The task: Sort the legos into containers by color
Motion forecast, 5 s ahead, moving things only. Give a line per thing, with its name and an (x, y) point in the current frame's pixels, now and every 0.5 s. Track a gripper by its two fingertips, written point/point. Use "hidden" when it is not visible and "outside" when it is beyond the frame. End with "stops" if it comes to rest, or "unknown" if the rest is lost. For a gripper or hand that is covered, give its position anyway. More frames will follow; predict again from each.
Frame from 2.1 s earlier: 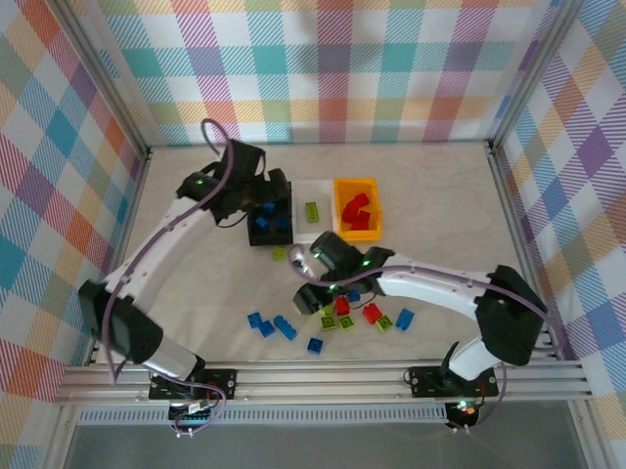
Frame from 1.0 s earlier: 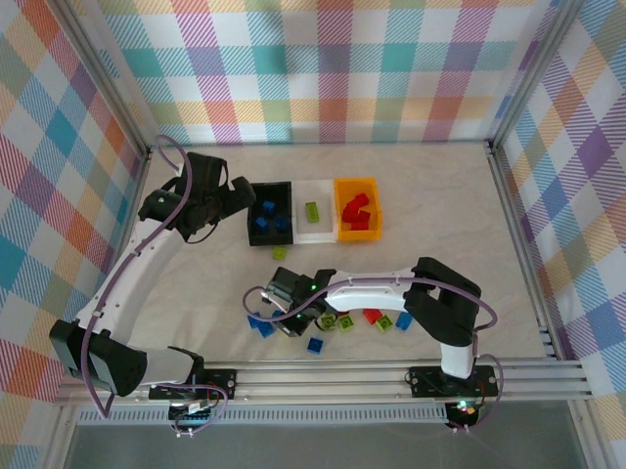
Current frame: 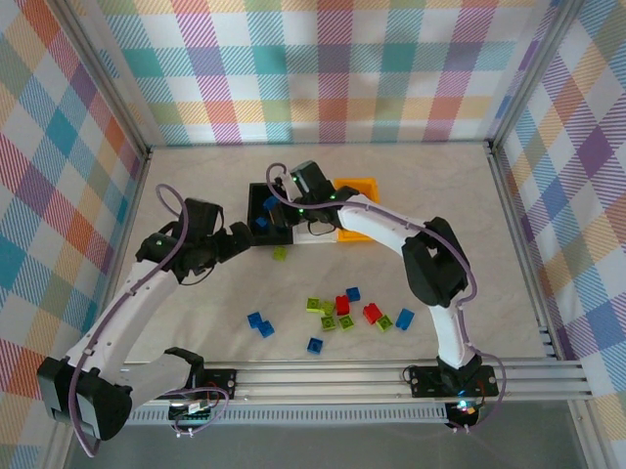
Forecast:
long blue lego brick: (273, 202) (278, 213) (280, 218) stops
small blue lego brick: (254, 320) (254, 320) hidden hidden hidden hidden hidden hidden (271, 201) stops
robot's left gripper: (212, 256)/(244, 239) (229, 272)/(264, 261) (244, 314)/(275, 312) (242, 324)/(270, 321) (263, 314)/(277, 314) (263, 286)/(272, 285) (259, 208)/(268, 205) (256, 202)/(287, 189) (252, 237)/(284, 223) (247, 244)/(279, 230) (245, 246)/(277, 232)
robot's right gripper: (275, 215)/(282, 212) (278, 212)/(290, 209) (305, 236)/(318, 232) (321, 245)/(335, 241) (324, 241)/(338, 238) (326, 241)/(340, 238) (329, 243)/(343, 240) (333, 252)/(347, 249) (353, 290)/(367, 288) (349, 305)/(364, 301) (343, 297)/(360, 292)

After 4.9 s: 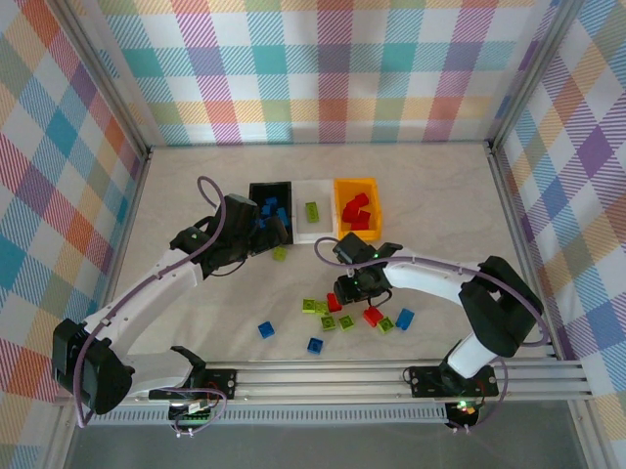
robot's left gripper: (245, 246)/(278, 232) (243, 248)/(276, 234) (243, 248)/(276, 234) (232, 260)/(265, 246) (222, 274)/(256, 261) (234, 287)/(265, 280) (249, 324)/(276, 323) (256, 333)/(273, 334) (263, 316)/(274, 317) (258, 225)/(269, 222) (263, 201)/(284, 195)
robot's right gripper: (343, 297)/(359, 292) (348, 293)/(365, 289) (348, 292)/(361, 289) (311, 246)/(319, 243) (261, 207)/(273, 204) (280, 213)/(294, 210) (322, 247)/(337, 244) (337, 242)/(352, 240) (339, 242)/(354, 240) (343, 243)/(358, 241) (348, 247)/(363, 246)

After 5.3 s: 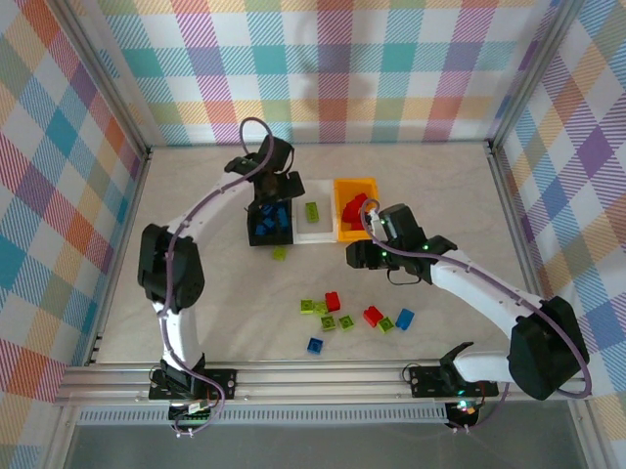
red lego brick: (333, 301) (333, 301) (333, 301) (337, 301) hidden hidden (363, 211) hidden hidden (365, 213) (365, 213)
robot's left gripper: (264, 200)/(295, 190) (265, 243)/(299, 235) (246, 265)/(281, 257) (244, 265)/(279, 257) (244, 265)/(279, 257) (245, 266)/(280, 258) (251, 272)/(285, 266) (265, 286)/(297, 285) (294, 301)/(316, 306) (289, 315)/(311, 323) (295, 302)/(312, 307)
robot's right gripper: (349, 255)/(364, 254) (333, 301)/(349, 297) (322, 301)/(339, 297) (331, 302)/(345, 298) (333, 300)/(345, 297) (348, 236)/(358, 236) (350, 201)/(362, 202) (351, 190)/(368, 191) (360, 226)/(377, 228) stops

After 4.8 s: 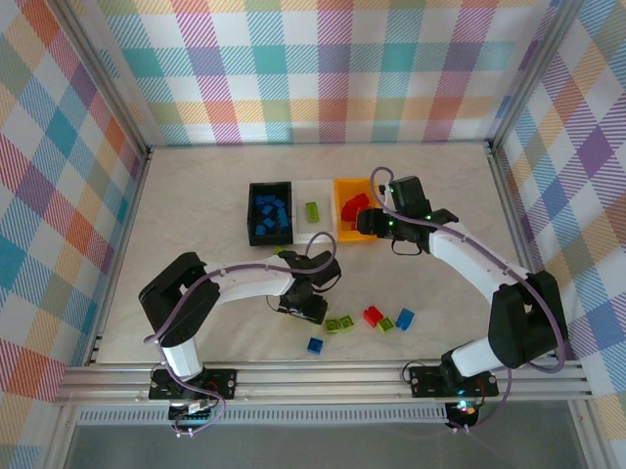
small green lego brick: hidden (302, 303) hidden hidden (317, 222) (320, 227) (322, 230) (322, 230) hidden (322, 230) (322, 230)
small green lego brick: hidden (325, 299) (325, 299) (325, 299) (325, 299) hidden hidden hidden hidden hidden (320, 202)
robot's left gripper: (293, 311)/(314, 317) (297, 300)/(309, 304) (296, 268)/(308, 270) (297, 205)/(309, 204) (295, 205)/(327, 200) (252, 245)/(288, 238) (235, 262)/(271, 253) (235, 262)/(271, 253) (234, 272)/(269, 264) (253, 281)/(288, 280) (299, 324)/(326, 341)
robot's right gripper: (361, 223)/(378, 225) (363, 222)/(380, 224) (363, 224)/(380, 226) (363, 228)/(380, 230) (358, 236)/(374, 237) (316, 302)/(332, 295) (318, 306)/(332, 297) (325, 299)/(331, 295) (316, 231)/(323, 229) (313, 205)/(329, 204) (336, 225)/(353, 225)

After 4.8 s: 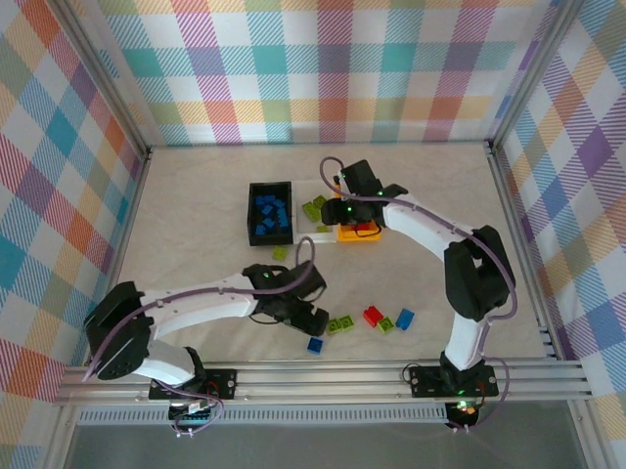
small blue lego brick: (315, 346) (315, 346) hidden hidden hidden (274, 214) stops
robot's left gripper: (287, 311)/(318, 325) (305, 335)/(326, 350) (307, 333)/(317, 341) (273, 235)/(286, 235) (265, 200)/(276, 199) (259, 202)/(292, 196) (257, 238)/(292, 231) (251, 239)/(287, 231) (249, 240)/(285, 232) (249, 240)/(285, 232) (247, 253)/(282, 246)
robot's right gripper: (327, 216)/(343, 214) (345, 223)/(361, 223) (350, 219)/(366, 220) (351, 224)/(367, 225) (356, 231)/(373, 232) (349, 262)/(365, 261) (338, 323)/(352, 315) (342, 333)/(358, 324) (343, 331)/(357, 322) (343, 323)/(353, 317) (325, 235)/(335, 233)

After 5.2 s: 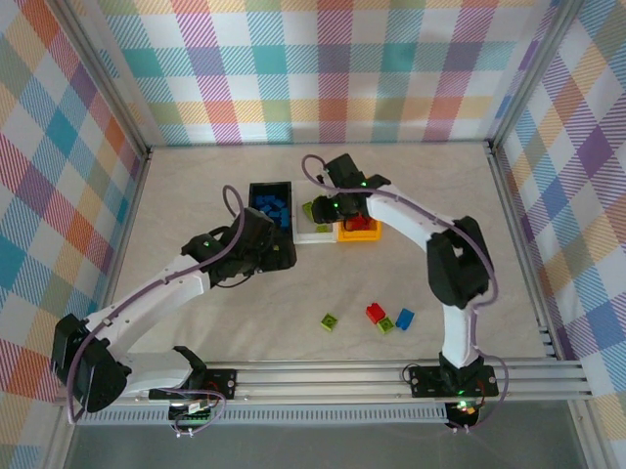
small green lego brick: (329, 321) (329, 321) (329, 321) hidden hidden (318, 212) stops
robot's left gripper: (253, 259)/(288, 255) (280, 281)/(315, 288) (316, 308)/(338, 322) (320, 316)/(330, 323) (302, 241)/(313, 242) (313, 195)/(325, 194) (307, 198)/(340, 195) (291, 234)/(327, 232) (275, 241)/(311, 238) (258, 250)/(295, 248) (254, 251)/(291, 248)
robot's right gripper: (316, 216)/(327, 214) (313, 209)/(328, 207) (352, 225)/(369, 225) (360, 224)/(377, 224) (362, 233)/(378, 234) (364, 240)/(381, 241) (363, 261)/(379, 262) (362, 303)/(379, 300) (367, 314)/(378, 312) (345, 230)/(355, 229) (346, 211)/(363, 210)

